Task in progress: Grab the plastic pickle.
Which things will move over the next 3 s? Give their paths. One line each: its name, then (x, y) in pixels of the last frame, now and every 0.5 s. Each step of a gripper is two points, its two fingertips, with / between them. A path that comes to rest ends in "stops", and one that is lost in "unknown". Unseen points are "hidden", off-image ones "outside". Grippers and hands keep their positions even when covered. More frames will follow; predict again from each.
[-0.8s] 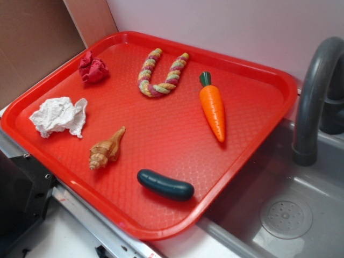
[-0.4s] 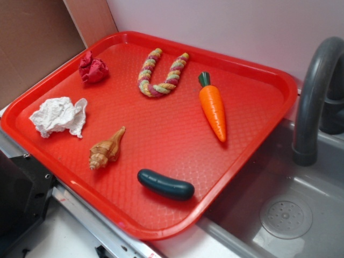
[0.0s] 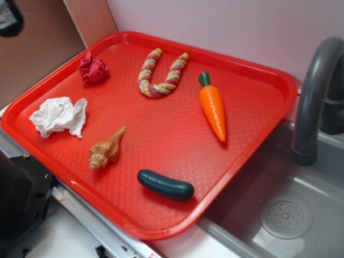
dark green plastic pickle: (166, 185) (166, 185) (166, 185) (166, 185) (166, 185) (140, 113) (125, 69)
robot's right gripper: (26, 3)/(33, 28) (132, 64)/(113, 108) (156, 128)/(124, 169) (172, 165)/(144, 208) (190, 179)/(169, 217) (164, 137)/(155, 161) (122, 19)/(132, 36)

